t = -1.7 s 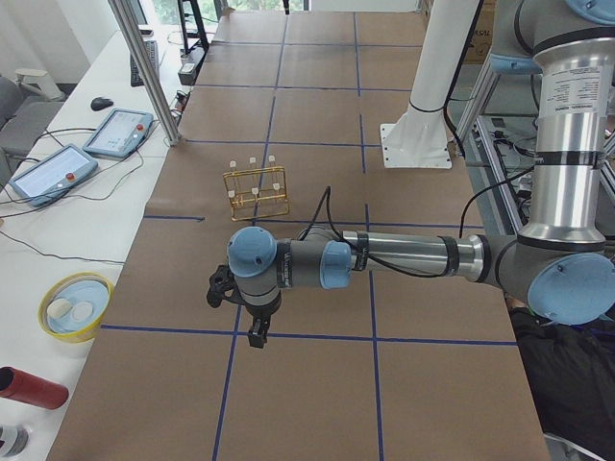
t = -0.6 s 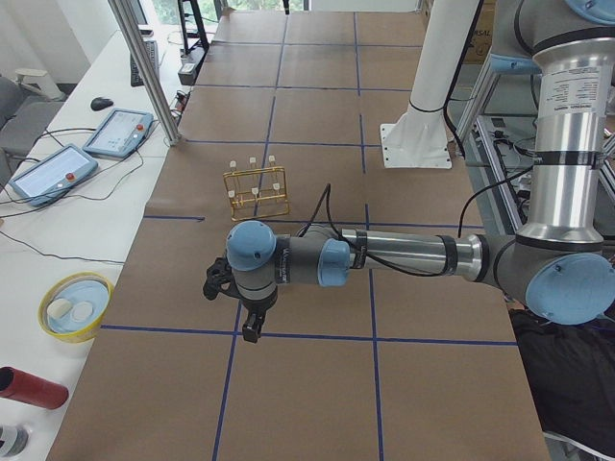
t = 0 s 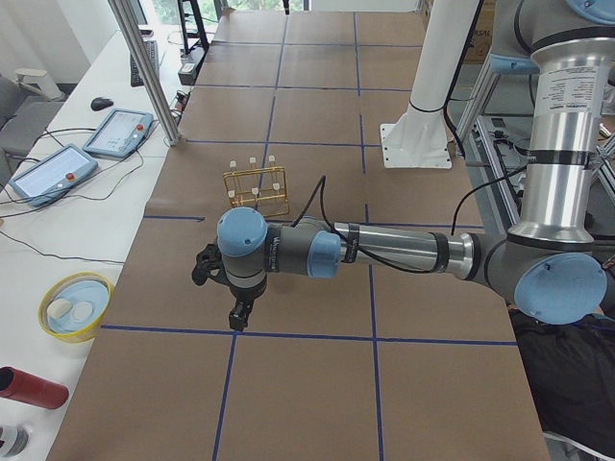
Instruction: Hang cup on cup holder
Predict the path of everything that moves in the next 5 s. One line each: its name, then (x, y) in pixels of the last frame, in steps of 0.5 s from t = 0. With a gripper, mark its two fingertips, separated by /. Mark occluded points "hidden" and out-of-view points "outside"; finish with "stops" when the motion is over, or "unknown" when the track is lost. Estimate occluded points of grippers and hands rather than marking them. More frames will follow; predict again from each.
robot's left gripper: (244, 324)/(258, 291) (235, 317)/(250, 284) (223, 302)/(239, 270) (224, 274)/(240, 245) (228, 245)/(242, 219) (236, 230)/(246, 205) (252, 231)/(258, 205) (260, 241)/(264, 215) (267, 255)/(269, 230) (273, 264)/(273, 240) (275, 263)/(276, 239)

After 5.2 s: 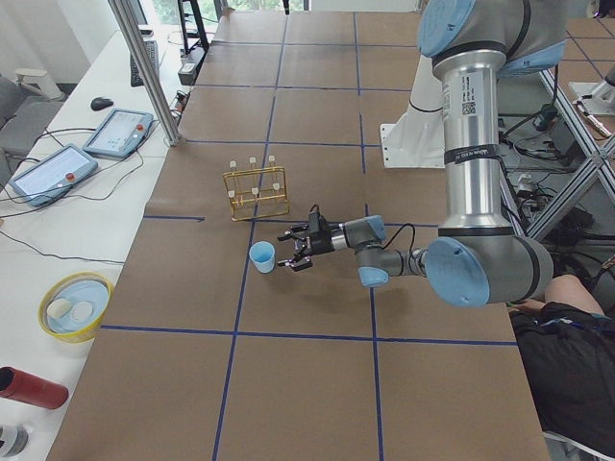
light blue cup: (262, 256) (262, 256) (262, 256) (262, 256) (260, 256) (258, 255) (257, 254) (257, 252) (258, 251) (260, 235) (263, 218)
robot's left gripper: (277, 264)/(277, 240) (278, 267)/(279, 244) (273, 268)/(273, 245) (265, 266)/(265, 244) (259, 267)/(259, 245) (253, 269)/(253, 247) (253, 272)/(253, 250) (254, 270)/(254, 248) (254, 268)/(254, 249) (253, 257)/(254, 240) (256, 238)/(260, 223)

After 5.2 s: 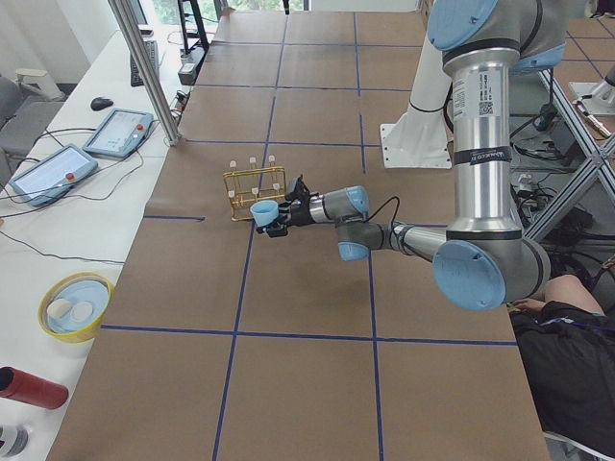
light blue cup: (264, 212) (260, 203) (255, 194) (252, 191) (253, 188) (263, 185) (273, 182) stops
robot's left gripper: (257, 230)/(262, 217) (248, 207)/(258, 203) (241, 198)/(251, 205) (236, 186)/(243, 204) (239, 173)/(242, 197) (259, 164)/(260, 188) (270, 169)/(270, 190) (269, 170)/(269, 191) stops

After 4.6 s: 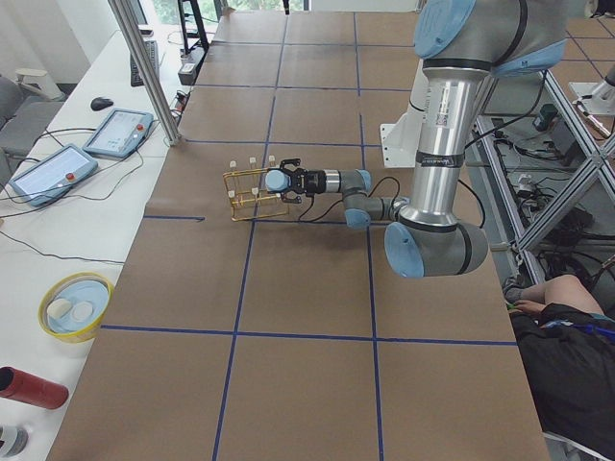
light blue cup: (276, 181) (276, 182) (276, 184) (277, 188) (278, 192) stops
robot's left gripper: (267, 172)/(267, 192) (266, 174)/(267, 194) (266, 175)/(267, 194) (266, 175)/(266, 195) (268, 172)/(269, 199) (267, 171)/(268, 198) (271, 174)/(270, 202) (273, 182)/(271, 201) (272, 192)/(276, 193) (272, 186)/(281, 175) (266, 180)/(280, 164)

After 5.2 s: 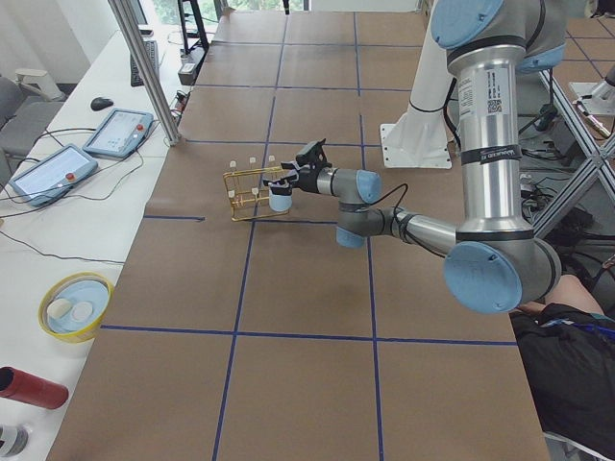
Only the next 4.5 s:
robot's left gripper: (264, 182)/(280, 167) (257, 205)/(277, 189) (255, 258)/(272, 236) (261, 295)/(271, 267) (258, 302)/(267, 272) (253, 312)/(262, 282) (253, 326)/(263, 294) (262, 346)/(274, 313) (255, 344)/(265, 310) (251, 341)/(260, 306)

